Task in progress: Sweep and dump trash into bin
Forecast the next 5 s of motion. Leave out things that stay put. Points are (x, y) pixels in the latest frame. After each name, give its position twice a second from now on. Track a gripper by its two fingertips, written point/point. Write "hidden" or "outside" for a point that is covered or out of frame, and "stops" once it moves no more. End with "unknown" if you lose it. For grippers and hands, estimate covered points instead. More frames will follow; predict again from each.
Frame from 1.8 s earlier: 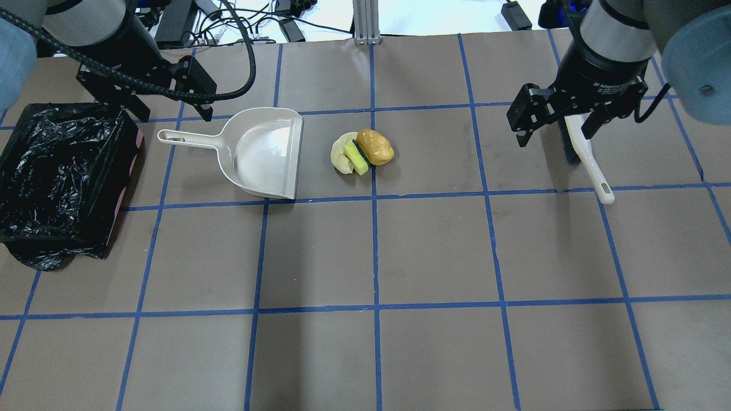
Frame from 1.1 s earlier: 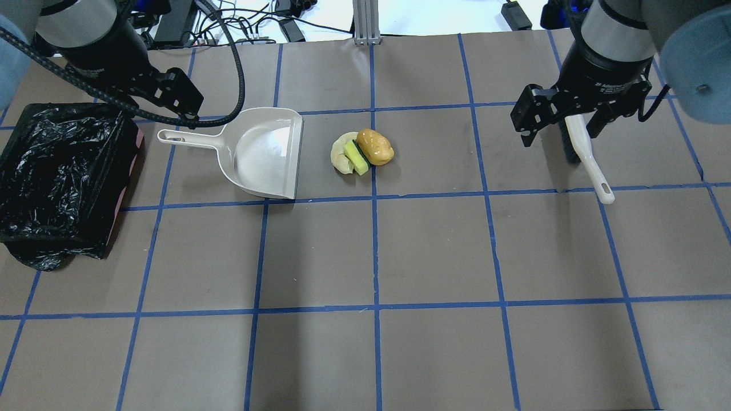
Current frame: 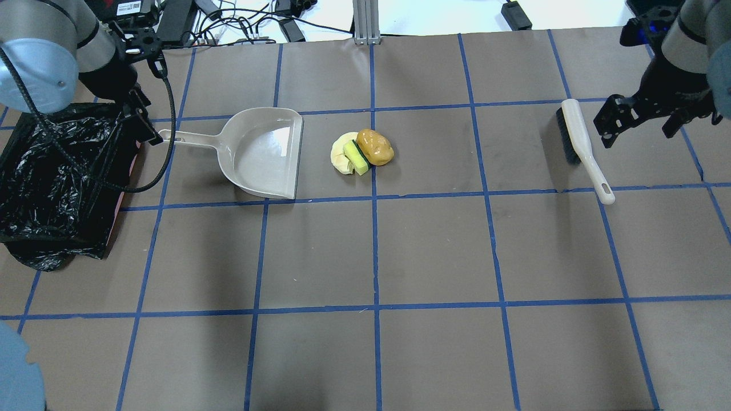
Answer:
white brush with black bristles: (583, 148) (583, 148) (583, 148) (583, 148) (583, 148) (583, 148) (583, 148) (583, 148) (584, 148) (586, 144) (564, 135)
robot's left gripper: (147, 108)/(158, 142) (168, 115)/(169, 149) (176, 122)/(173, 154) (180, 122)/(178, 154) (181, 126)/(179, 158) (183, 129)/(181, 160) (187, 131)/(185, 160) (190, 139)/(188, 156) stops
robot's right gripper: (605, 144)/(661, 136) (604, 176)/(653, 173) (592, 183)/(637, 182) (585, 185)/(626, 184) (582, 189)/(617, 188) (583, 186)/(614, 186) (584, 184)/(611, 184) (585, 186)/(607, 186) (589, 185)/(603, 185) (591, 182)/(603, 182) (569, 173)/(581, 172)

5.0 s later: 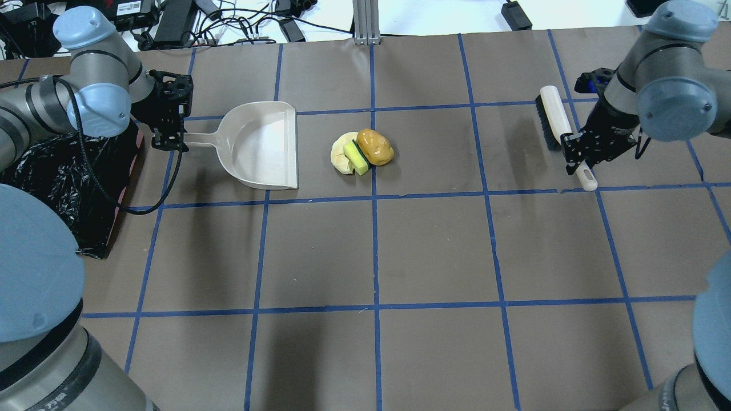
white brush with black bristles: (563, 135) (508, 136) (468, 144) (435, 151) (411, 160) (385, 163) (356, 160) (326, 156) (305, 156) (283, 159) (263, 163)
golden brown potato: (376, 146) (376, 146) (376, 146) (376, 146) (376, 146) (365, 145) hidden hidden hidden hidden (294, 117)
yellow and green sponge: (356, 156) (356, 156) (356, 156) (356, 156) (356, 156) (348, 155) (328, 148) (306, 140) hidden hidden hidden
pale curved bread piece: (343, 153) (343, 153) (343, 153) (343, 153) (343, 153) (335, 151) (319, 147) (300, 142) (286, 142) hidden hidden
robot's right gripper: (568, 172)/(580, 172) (508, 172)/(519, 173) (460, 182)/(472, 184) (423, 195)/(435, 198) (397, 205)/(409, 208) (374, 206)/(385, 209) (339, 202)/(350, 206) (313, 199)/(324, 203) (291, 198)/(302, 203) (268, 197)/(279, 202) (244, 203)/(256, 208)

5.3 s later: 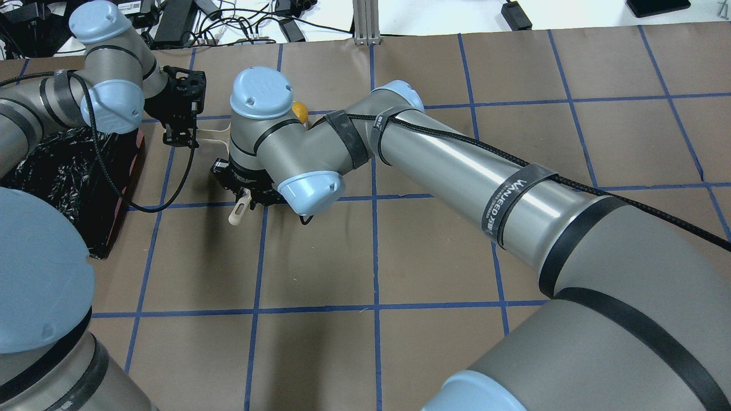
beige dustpan: (260, 144) (260, 144) (259, 141) (247, 127) (220, 114) (167, 102) (107, 106) (46, 119) (9, 148) (9, 177) (8, 194)
white brush with black bristles: (258, 163) (256, 155) (297, 135) (411, 107) (509, 99) (583, 124) (586, 132) (589, 144) stops
golden brown potato: (291, 116) hidden hidden hidden (246, 85) (192, 70) (128, 70) (65, 83) (15, 107) (10, 141) (9, 160)
yellow and green sponge: hidden hidden hidden hidden (228, 110) (176, 97) (116, 101) (55, 115) (4, 143) (0, 167) hidden
pale curved bread piece: hidden hidden (257, 135) (244, 122) (216, 110) (162, 99) (102, 104) (41, 120) (1, 148) hidden hidden
robot's left gripper: (197, 136)/(196, 148) (197, 136)/(196, 148) (197, 134)/(196, 146) (189, 127)/(188, 139) (150, 109)/(150, 121) (88, 110)/(88, 122) (23, 124)/(24, 136) outside outside outside outside
robot's right gripper: (241, 201)/(252, 206) (240, 195)/(252, 201) (285, 175)/(297, 180) (390, 143)/(403, 146) (515, 142)/(529, 143) (588, 163)/(601, 163) (595, 171)/(608, 171) (598, 182)/(610, 182) stops

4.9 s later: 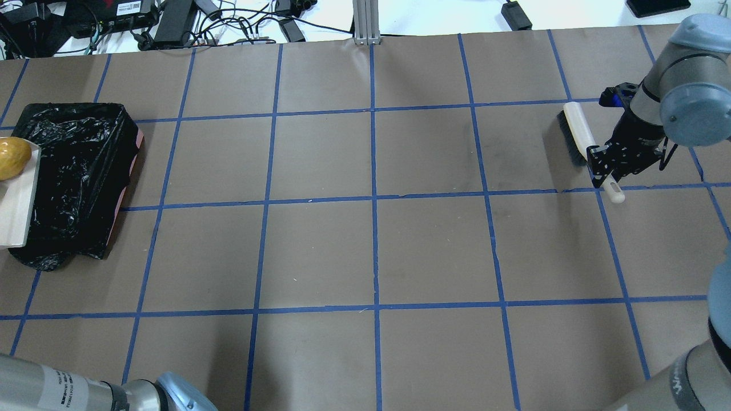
beige dustpan: (8, 192) (10, 198) (13, 204) (15, 208) (15, 206) (14, 198) (13, 188) (11, 180) (9, 166) (13, 160) (46, 142)
golden brown potato: (8, 158) (14, 166) (23, 174) (30, 181) hidden hidden hidden hidden hidden hidden hidden
yellow and green sponge: hidden hidden (1, 200) (2, 202) (57, 191) (68, 191) (69, 192) hidden (72, 195) (73, 196) hidden
pale curved bread piece: hidden hidden hidden hidden (29, 190) (27, 187) (24, 184) (21, 178) (68, 188) (72, 182) hidden
robot's right gripper: (595, 186)/(607, 186) (595, 187)/(607, 187) (591, 184)/(615, 184) (592, 173)/(634, 173) (626, 130)/(678, 126) (607, 106)/(665, 104) (535, 113)/(591, 110) (516, 122)/(571, 119) (518, 130)/(573, 127) (519, 124)/(577, 122) (521, 125)/(579, 123)

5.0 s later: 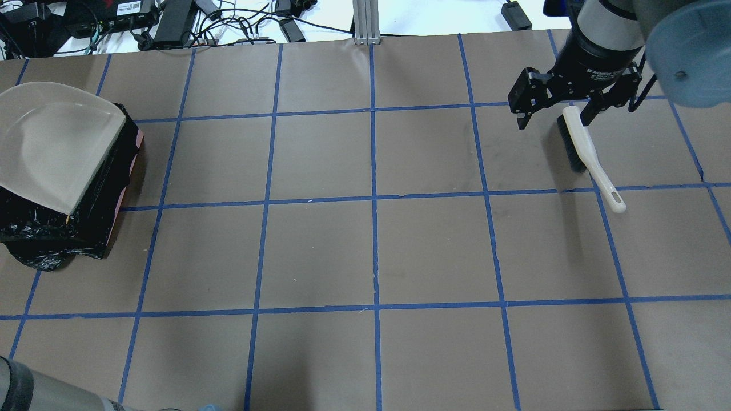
beige dustpan: (47, 142) (141, 117) (230, 118) (260, 131) (266, 139) (266, 144) stops
robot's left gripper: outside (67, 83)/(61, 97) (160, 99)/(157, 111) (194, 114)/(192, 125) (201, 120)/(198, 132) (202, 124)/(198, 137) (197, 97)/(193, 121) (175, 74)/(179, 100) (161, 71)/(184, 101) (166, 114)/(216, 125) (166, 141)/(224, 141)

